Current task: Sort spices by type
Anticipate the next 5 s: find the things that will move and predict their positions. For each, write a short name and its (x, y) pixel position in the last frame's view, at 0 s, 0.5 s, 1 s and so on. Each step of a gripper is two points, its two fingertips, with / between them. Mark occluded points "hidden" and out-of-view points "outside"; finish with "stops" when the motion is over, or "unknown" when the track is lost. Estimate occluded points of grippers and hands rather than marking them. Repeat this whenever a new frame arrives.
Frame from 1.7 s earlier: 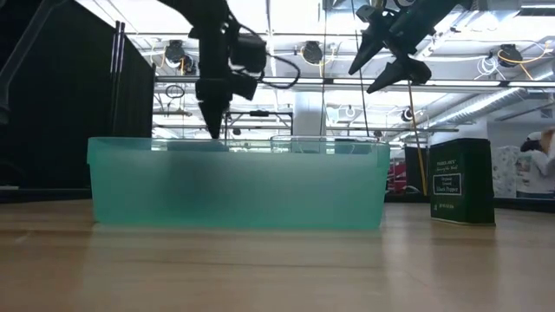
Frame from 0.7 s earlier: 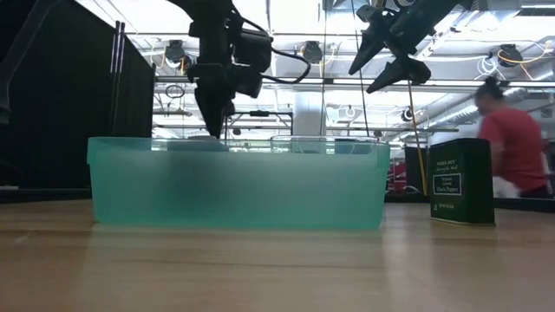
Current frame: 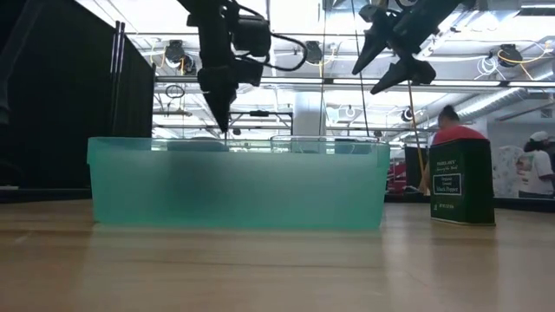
dark green black pepper tin: (462, 181) (462, 181) (462, 181) (462, 179) (463, 168) (463, 158) (458, 120) (405, 50) (369, 91) (343, 111) (321, 128)
robot's left gripper: (223, 128)/(223, 128) (252, 71)/(252, 71) (259, 33)/(259, 33) (251, 37)/(251, 37) (248, 38)/(248, 38) (248, 38)/(248, 38) (250, 37)/(250, 36) (252, 34)/(252, 34) (244, 34)/(245, 33) (229, 13)/(229, 13) (224, 11)/(225, 11)
robot's right gripper: (353, 74)/(370, 91) (367, 34)/(387, 65) (416, 17)/(452, 42) (429, 86)/(466, 95) (437, 140)/(476, 144) (445, 174)/(477, 179) (456, 115)/(465, 120) (407, 30)/(410, 38) (371, 88)/(370, 91) (355, 113)/(352, 115) (321, 120)/(321, 123)

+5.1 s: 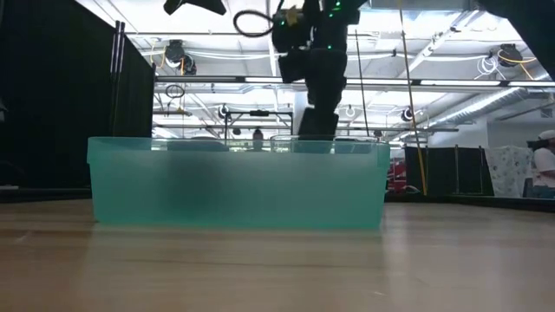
dark green black pepper tin: (317, 133) (327, 153) (327, 155) hidden hidden hidden hidden hidden hidden hidden hidden
robot's left gripper: (224, 11)/(225, 11) (222, 14)/(222, 14) (221, 15)/(221, 15) (217, 19)/(218, 18) (210, 25)/(211, 25) (210, 25)/(210, 25) (210, 25)/(210, 25) (204, 29)/(204, 29) outside outside outside
robot's right gripper: (321, 127)/(321, 130) (331, 149)/(330, 151) (330, 150)/(328, 152) (336, 164)/(334, 166) (337, 170)/(335, 171) (335, 170)/(332, 172) (338, 155)/(336, 157) (308, 59)/(311, 67) (318, 18)/(324, 25) (301, 33)/(308, 37) (294, 40)/(300, 46)

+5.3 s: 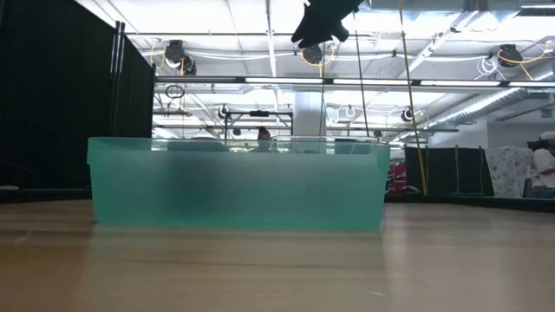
red smoked paprika tin: hidden hidden hidden hidden hidden hidden hidden (195, 55) (186, 71) (189, 69) (177, 83)
robot's left gripper: outside outside outside outside outside outside outside (161, 28)/(176, 0) (191, 73)/(183, 53) (212, 62)/(204, 38) (192, 78)/(180, 56)
robot's right gripper: (294, 40)/(300, 45) (294, 40)/(300, 45) (294, 41)/(300, 46) (295, 42)/(301, 47) (295, 42)/(301, 47) (295, 42)/(301, 47) (301, 44)/(307, 49) (315, 40)/(321, 46) (321, 47)/(327, 53) (325, 50)/(331, 56) (346, 62)/(351, 67)

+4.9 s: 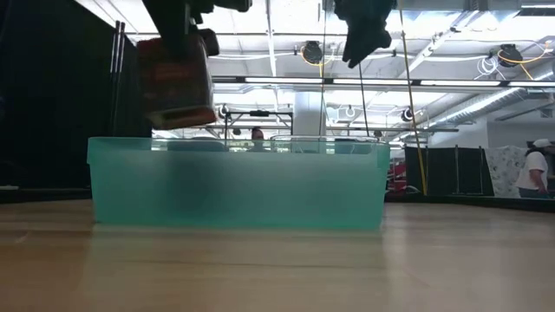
red smoked paprika tin: (176, 82) (179, 100) (181, 124) (195, 147) (210, 173) (210, 173) (210, 173) (210, 173) (210, 173) (196, 173) (183, 173)
robot's left gripper: (195, 79)/(183, 57) (189, 99)/(175, 80) (201, 119)/(187, 105) (210, 120)/(196, 107) (209, 120)/(195, 107) (214, 50)/(207, 36) outside outside outside outside outside
robot's right gripper: (344, 61)/(350, 67) (363, 63)/(368, 67) (366, 58)/(370, 62) (365, 58)/(370, 62) (365, 58)/(370, 62) (357, 47)/(360, 54) outside outside (279, 96)/(279, 96) (261, 140)/(261, 140) (234, 143)/(234, 143)

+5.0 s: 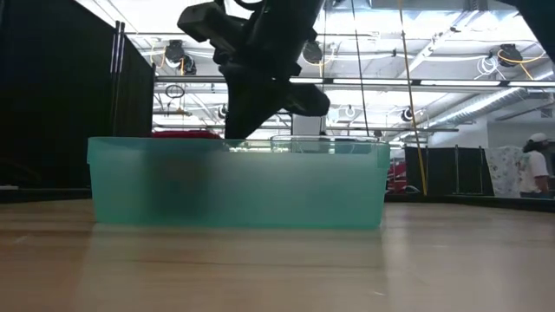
white-labelled spice bottle: hidden hidden hidden hidden hidden hidden hidden hidden hidden (468, 87) (348, 31)
robot's right gripper: (234, 143)/(234, 143) (244, 141)/(244, 141) (326, 35)/(326, 35) outside outside outside outside outside outside (455, 48)/(480, 63) (348, 5)/(361, 23)

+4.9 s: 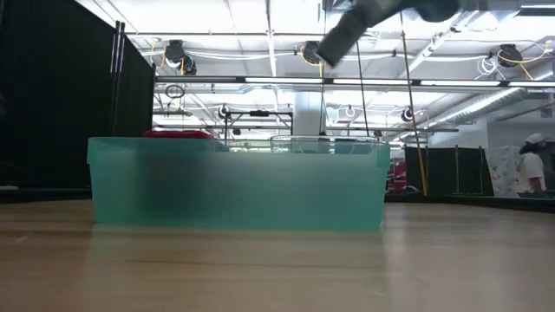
white-labelled spice bottle: (350, 31) (341, 30) (331, 29) (322, 28) (322, 30) (323, 32) (319, 30) (316, 26) (307, 2) hidden hidden
robot's left gripper: outside (302, 14)/(312, 5) (314, 12)/(319, 4) (313, 16)/(318, 7) (314, 21)/(319, 14) (304, 31)/(308, 28) (314, 20)/(322, 13) (319, 28)/(324, 22) outside outside outside
robot's right gripper: (359, 5)/(373, 23) (332, 0)/(344, 20) (330, 0)/(342, 21) (330, 0)/(343, 21) (331, 2)/(343, 22) (330, 7)/(343, 26) (327, 3)/(339, 23) outside/(335, 18) outside outside outside

